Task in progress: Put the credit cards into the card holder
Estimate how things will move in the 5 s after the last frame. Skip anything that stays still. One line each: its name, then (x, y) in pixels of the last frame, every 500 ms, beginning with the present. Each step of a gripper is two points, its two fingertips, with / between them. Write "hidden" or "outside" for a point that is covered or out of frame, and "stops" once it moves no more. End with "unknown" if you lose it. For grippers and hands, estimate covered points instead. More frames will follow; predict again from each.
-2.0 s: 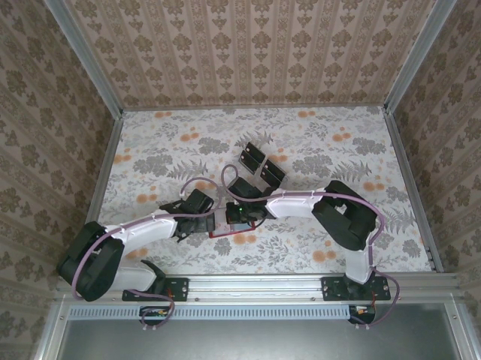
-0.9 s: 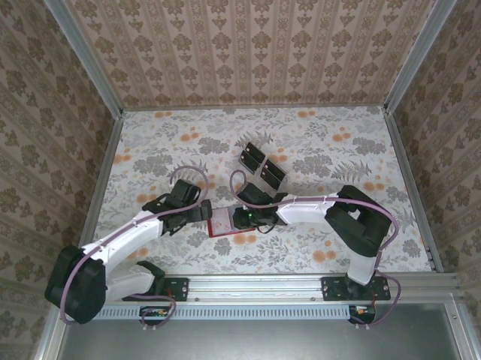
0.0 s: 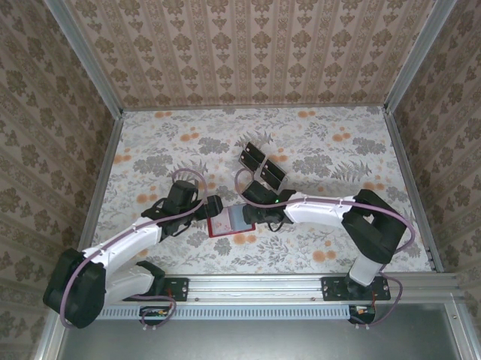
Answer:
red card holder: (231, 220) (230, 221) (229, 223) (229, 223) (235, 223) (244, 222) stops
robot's left gripper: (195, 209)/(218, 203) (199, 211)/(221, 205) (202, 214)/(224, 210) (205, 216)/(228, 212) (215, 214)/(238, 210) (230, 207)/(253, 205) (242, 211)/(265, 211) (242, 212)/(266, 211) (214, 198)/(238, 194) (204, 216)/(229, 215) (200, 227)/(225, 227)
robot's right gripper: (249, 214)/(263, 211) (258, 211)/(259, 211) (261, 216)/(262, 215) (259, 216)/(259, 216) (258, 217)/(259, 217) (262, 214)/(265, 214) (274, 209)/(283, 209) (278, 211)/(286, 211) (263, 221)/(263, 221) (256, 220)/(257, 220) (251, 225)/(251, 225)

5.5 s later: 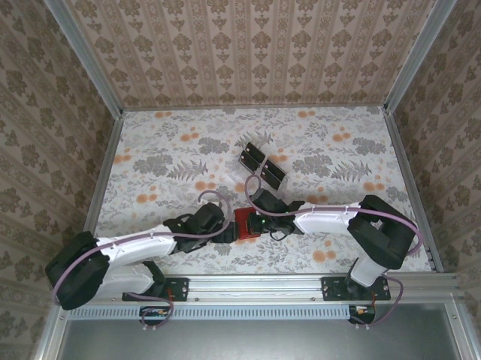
robot's right gripper: (249, 225)/(250, 225) (249, 225)/(249, 225) (249, 224)/(249, 224) (259, 206)/(265, 206) (257, 212)/(265, 211) (262, 214)/(264, 213) (261, 213)/(261, 212) (254, 215)/(254, 215) (252, 218)/(253, 218) stops

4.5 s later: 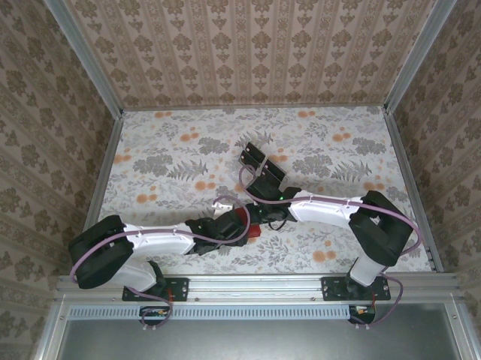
robot's left gripper: (216, 228)/(241, 231) (216, 228)/(241, 231) (216, 228)/(241, 231) (216, 227)/(242, 230) (205, 215)/(231, 216) (153, 173)/(180, 165) (128, 173)/(156, 164) (138, 180)/(164, 176) (145, 172)/(170, 171) stops
robot's right gripper: (251, 217)/(251, 217) (250, 218)/(250, 218) (248, 219)/(249, 219) (247, 220)/(248, 220) (233, 204)/(245, 203) (281, 156)/(308, 160) (341, 159)/(368, 171) (338, 169)/(364, 177) (328, 170)/(355, 173) (325, 163)/(351, 164) (324, 163)/(350, 164)

